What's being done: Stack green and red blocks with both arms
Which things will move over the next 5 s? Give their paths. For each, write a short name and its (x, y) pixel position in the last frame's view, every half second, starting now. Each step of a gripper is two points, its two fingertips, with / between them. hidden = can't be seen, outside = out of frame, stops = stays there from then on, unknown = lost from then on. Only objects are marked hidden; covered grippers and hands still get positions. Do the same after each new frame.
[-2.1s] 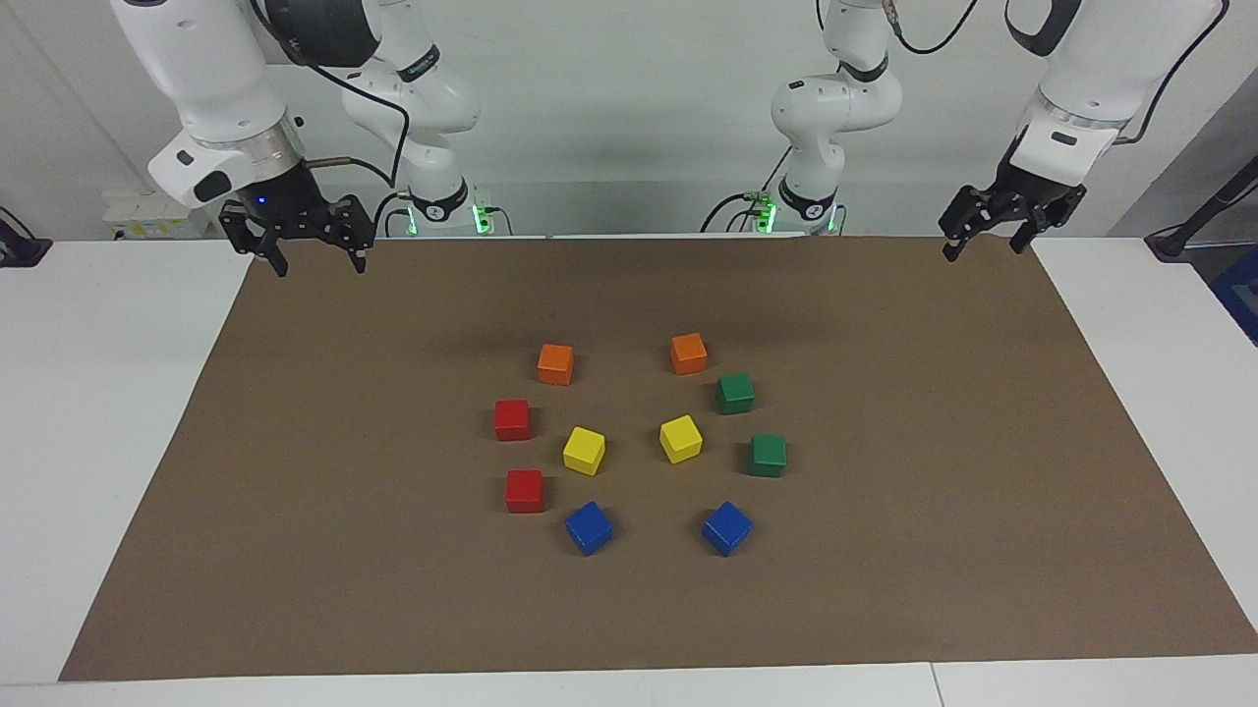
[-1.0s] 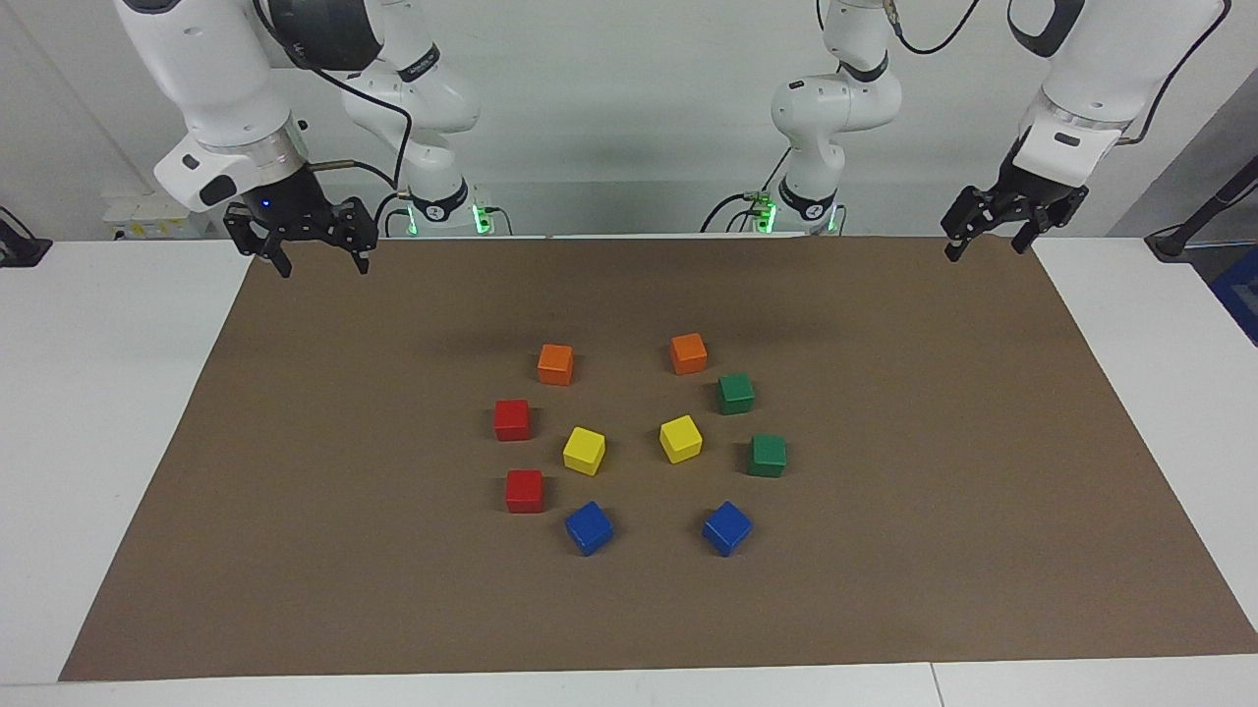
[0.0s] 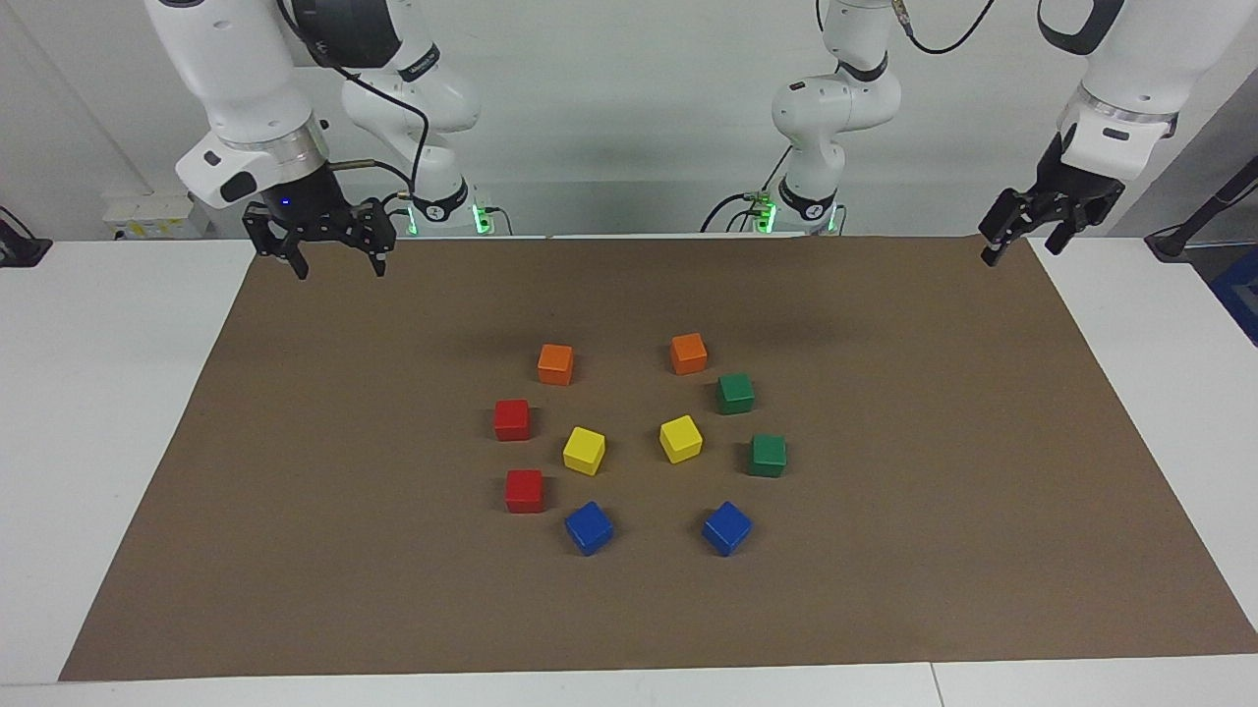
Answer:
red block: (511, 420) (511, 420) (511, 420) (511, 420) (511, 420) (511, 420) (511, 420) (511, 420) (511, 420) (509, 420) (463, 421)
robot's left gripper: (994, 259)/(1053, 248) (996, 263)/(1054, 251) (977, 266)/(1037, 256) (906, 281)/(966, 273) (890, 286)/(948, 278) (835, 311)/(891, 306) (756, 353)/(809, 347) (724, 376)/(776, 372) (706, 389)/(756, 386) (706, 399)/(756, 396) (704, 407)/(753, 404)
robot's right gripper: (308, 273)/(380, 271) (379, 282)/(449, 282) (442, 335)/(506, 337) (465, 389)/(525, 385) (469, 406)/(527, 403) (468, 409)/(523, 409) (468, 414)/(522, 415) (483, 412)/(538, 414) (485, 420)/(538, 422) (491, 425)/(536, 426) (462, 416)/(496, 417)

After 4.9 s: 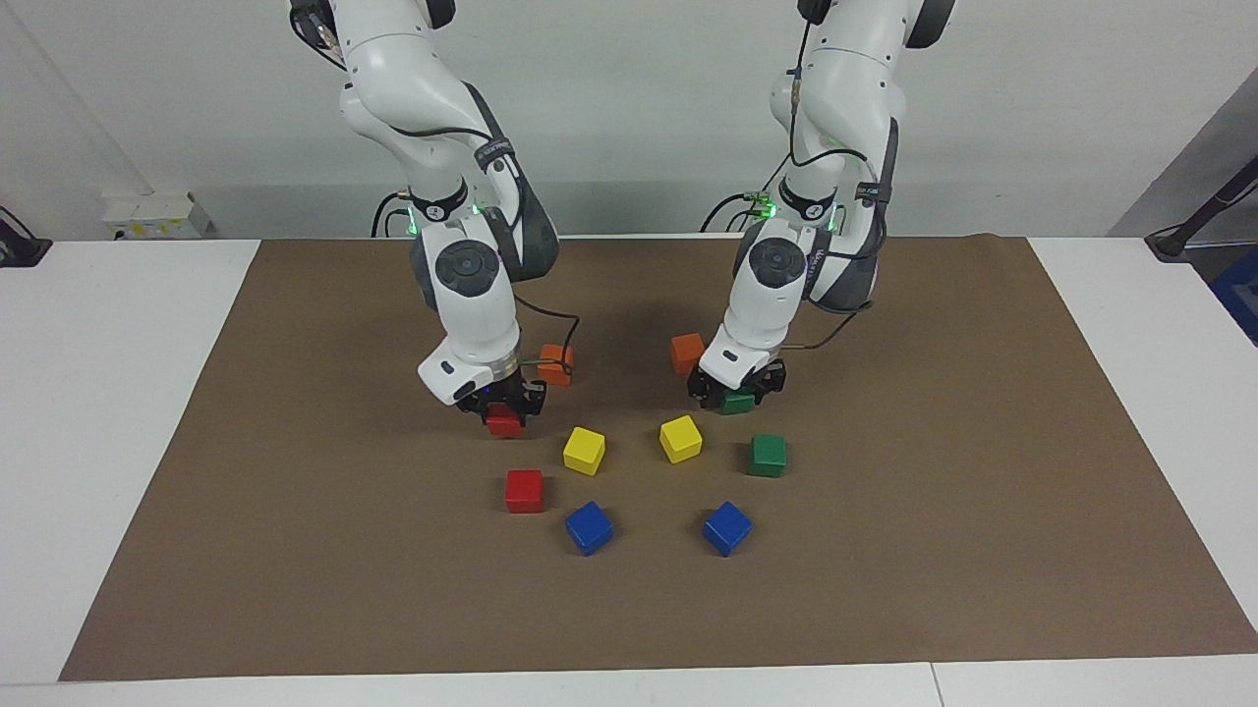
red block: (503, 418) (334, 430) (344, 454) (354, 465) (362, 466) stops
green block: (735, 393) (733, 395) (751, 396) (845, 386) (963, 360) (992, 353) (974, 362) stops
robot's left gripper: (704, 405)/(754, 402) (716, 410)/(746, 409) (727, 414)/(756, 412) (823, 397)/(853, 393) (950, 368)/(981, 367) (966, 366)/(995, 367) (955, 373)/(983, 374) (950, 378)/(978, 379) (949, 380)/(982, 381) (960, 373)/(1011, 376) (912, 382)/(970, 380)
robot's right gripper: (487, 422)/(519, 423) (317, 433)/(355, 430) (324, 459)/(360, 456) (336, 469)/(371, 466) (343, 470)/(377, 467) (344, 473)/(384, 469) (324, 465)/(385, 459) (378, 395)/(447, 392) (468, 438)/(528, 438) (480, 479)/(537, 478) (493, 489)/(548, 490)

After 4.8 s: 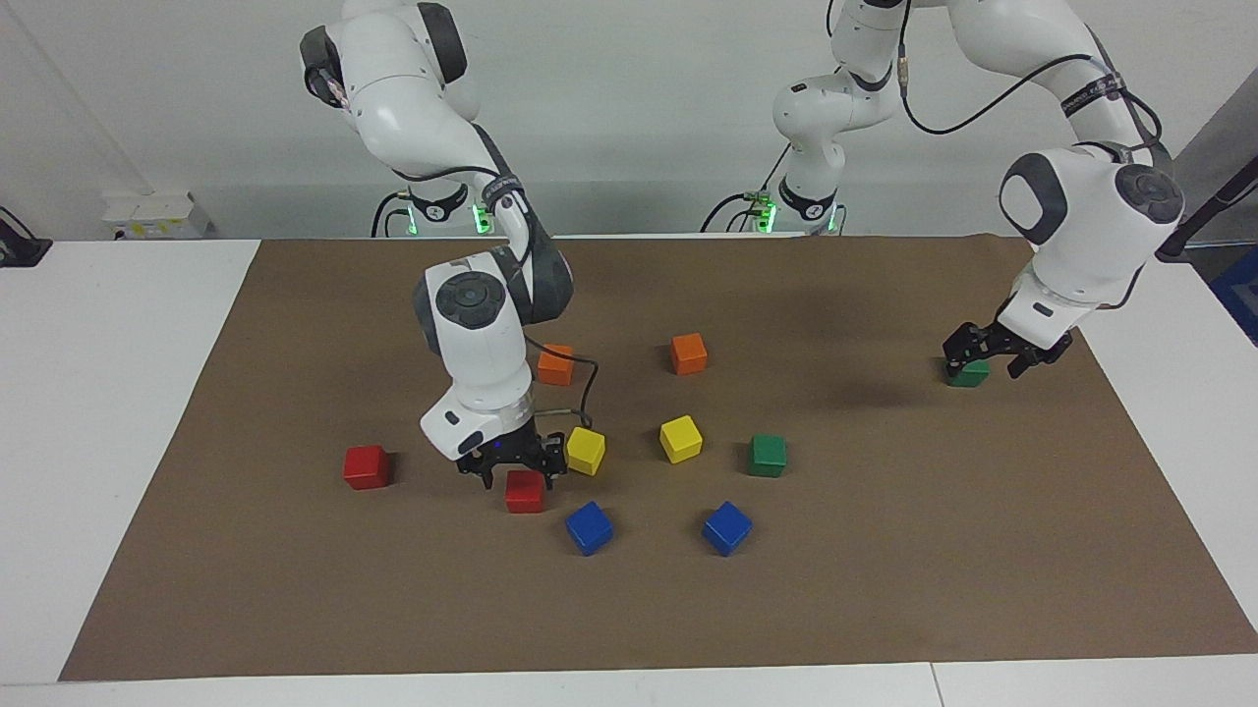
red block: (525, 491) (525, 491) (505, 485) (416, 437) (348, 430) (336, 452) (344, 459) (349, 460) stops
green block: (767, 456) (767, 456) (767, 456) (767, 456) (767, 456) (767, 456) (801, 443) (913, 396) (1001, 356) (999, 350) (985, 350)
robot's left gripper: (959, 372)/(1016, 372) (839, 396)/(898, 399) (764, 433)/(821, 442) (753, 448)/(810, 457) (747, 454)/(801, 464) (742, 457)/(788, 465) (764, 457)/(796, 461) (888, 398)/(923, 398) (997, 353)/(1029, 355) (969, 354)/(999, 355) (964, 354)/(993, 354)
robot's right gripper: (489, 484)/(545, 485) (496, 492)/(549, 493) (499, 497)/(538, 498) (423, 429)/(461, 428) (301, 440)/(340, 435) (324, 460)/(361, 455) (332, 469)/(369, 464) stops

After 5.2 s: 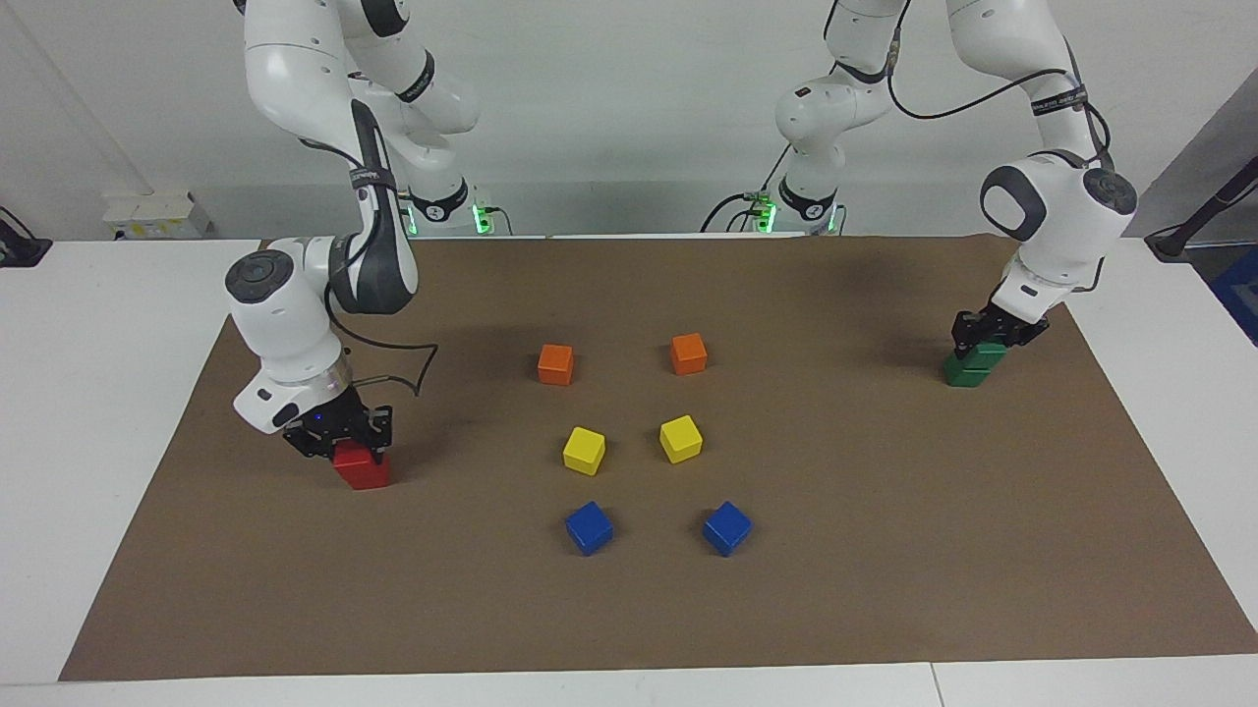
robot's left gripper: (963, 356)/(992, 356) (964, 358)/(993, 357) (961, 357)/(998, 357) (975, 345)/(1027, 346) (1014, 314)/(1070, 312) (995, 290)/(1053, 280) (986, 245)/(1046, 236) (966, 244)/(1027, 237) (968, 246)/(1029, 241) stops
robot's right gripper: (340, 465)/(376, 460) (340, 465)/(376, 460) (327, 462)/(388, 454) (321, 442)/(385, 434) (298, 342)/(371, 335) (295, 245)/(368, 239) (276, 242)/(350, 237) (262, 252)/(337, 248) stops

